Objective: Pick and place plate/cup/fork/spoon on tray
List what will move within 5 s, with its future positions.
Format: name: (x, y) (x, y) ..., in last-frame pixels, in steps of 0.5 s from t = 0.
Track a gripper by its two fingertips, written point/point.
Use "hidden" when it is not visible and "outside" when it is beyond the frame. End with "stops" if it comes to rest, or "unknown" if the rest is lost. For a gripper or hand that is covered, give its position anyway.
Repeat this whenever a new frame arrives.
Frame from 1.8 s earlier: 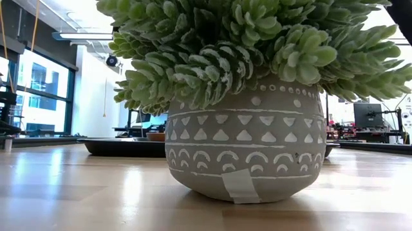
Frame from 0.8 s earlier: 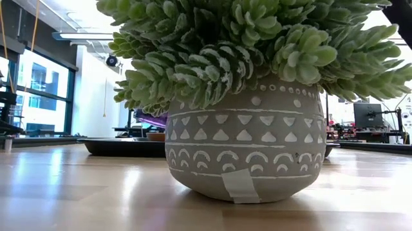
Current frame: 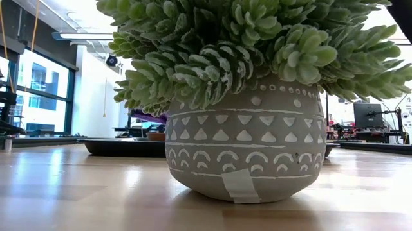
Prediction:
purple faceted plastic cup: (161, 78) (151, 74) (154, 77) (151, 76) (139, 75) (125, 80) (115, 82) (120, 88) (117, 87) (119, 89) (120, 90)
right gripper: (143, 51)/(185, 60) (127, 50)/(173, 53) (130, 53)/(175, 54) (128, 48)/(175, 50) (116, 41)/(166, 45) (111, 24)/(149, 32) (109, 11)/(139, 21) (110, 15)/(141, 24) (109, 14)/(142, 23) (107, 13)/(150, 21) (138, 15)/(182, 21)

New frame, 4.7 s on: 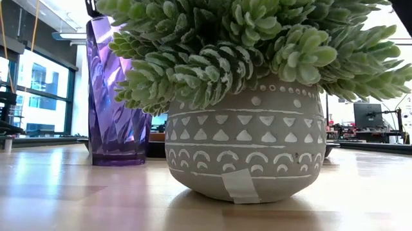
purple faceted plastic cup: (120, 90) (120, 90) (120, 90) (120, 90) (120, 90) (120, 90) (120, 90) (109, 83) (100, 77) hidden hidden
left gripper: outside outside (82, 31)/(129, 29) (89, 38)/(133, 37) (98, 48)/(137, 48) (106, 54)/(136, 54) (112, 54)/(127, 54) (110, 61)/(118, 61) (107, 68)/(113, 67) (125, 63)/(132, 62) (149, 63)/(155, 63)
right gripper: (106, 13)/(153, 21) (159, 16)/(201, 21) (212, 19)/(248, 22) (230, 21)/(264, 25) (239, 24)/(272, 27) (245, 26)/(277, 29) stops

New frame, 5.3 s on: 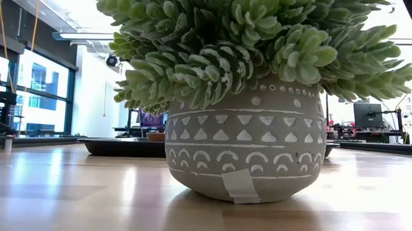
purple faceted plastic cup: (156, 89) (154, 105) (154, 107) (153, 107) stops
left gripper: (157, 76)/(163, 76) (157, 91)/(163, 91) (156, 93)/(164, 93) (152, 92)/(167, 92) (148, 91)/(171, 91) (143, 82)/(172, 82) (139, 62)/(168, 62) (118, 28)/(151, 27) (89, 21)/(124, 18) (103, 41)/(115, 37) (113, 55)/(110, 51)
right gripper: (245, 26)/(277, 29) (245, 26)/(277, 29) (245, 26)/(277, 29) (245, 26)/(277, 29) (245, 26)/(277, 29) (245, 26)/(277, 29) (245, 26)/(277, 29) (245, 26)/(277, 29) (245, 26)/(277, 29) (249, 27)/(279, 29) (260, 32)/(286, 34)

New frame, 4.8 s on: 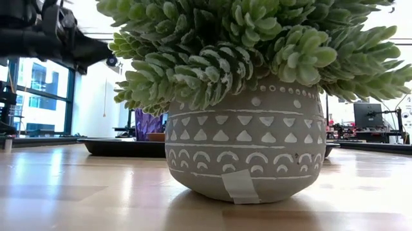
left gripper: (112, 53)/(109, 49) (113, 59)/(111, 55) (115, 65)/(113, 61) (116, 70)/(114, 65) stops
right gripper: (251, 27)/(280, 30) (273, 40)/(295, 40) (296, 53)/(310, 51) (310, 62)/(319, 59) stops

